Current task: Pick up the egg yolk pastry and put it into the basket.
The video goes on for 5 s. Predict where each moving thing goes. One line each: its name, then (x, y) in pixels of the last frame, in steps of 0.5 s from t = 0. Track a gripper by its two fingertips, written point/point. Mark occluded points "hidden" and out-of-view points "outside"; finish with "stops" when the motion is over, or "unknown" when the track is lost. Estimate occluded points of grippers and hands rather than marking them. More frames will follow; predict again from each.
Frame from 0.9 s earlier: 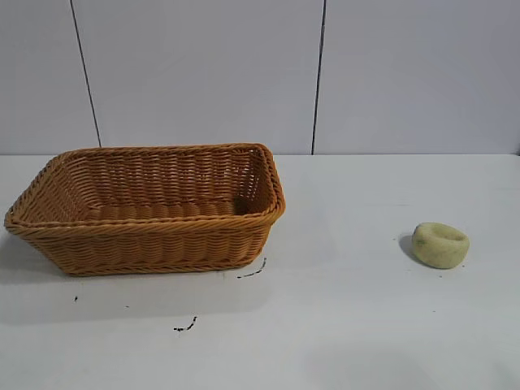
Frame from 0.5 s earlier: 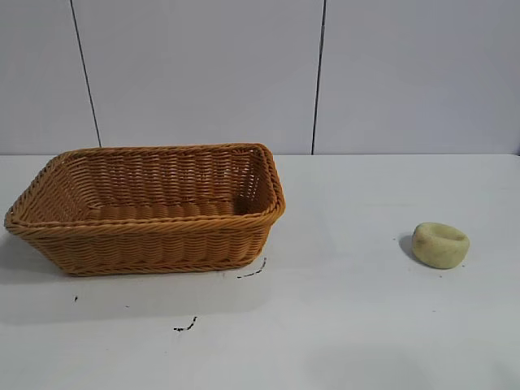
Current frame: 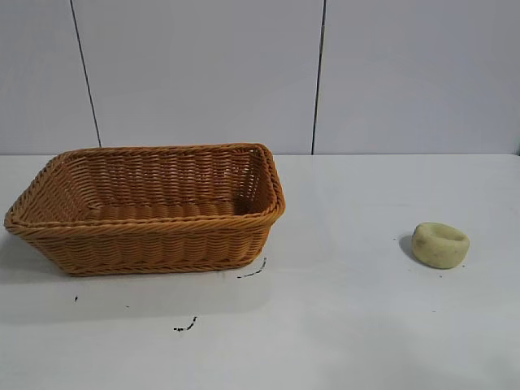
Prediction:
pale yellow egg yolk pastry: (440, 245) (440, 245) (440, 245) (440, 245) (441, 244) (443, 236) (444, 228) (447, 138) (338, 63) (187, 122) (162, 202)
robot's right gripper: outside outside (495, 179)/outside (436, 192)/(486, 190) (412, 232)/(458, 229) (419, 244)/(450, 242) (430, 231)/(446, 230) (435, 144)/(452, 144) (330, 48)/(346, 48) (159, 119)/(175, 117) (139, 197)/(171, 188)

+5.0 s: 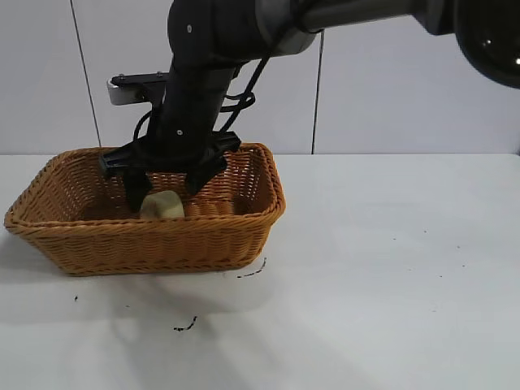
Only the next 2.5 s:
robot's right gripper: (137, 196)/(173, 186) (178, 115)/(223, 110) (368, 101)/(409, 99) (425, 121)/(469, 120) outside outside

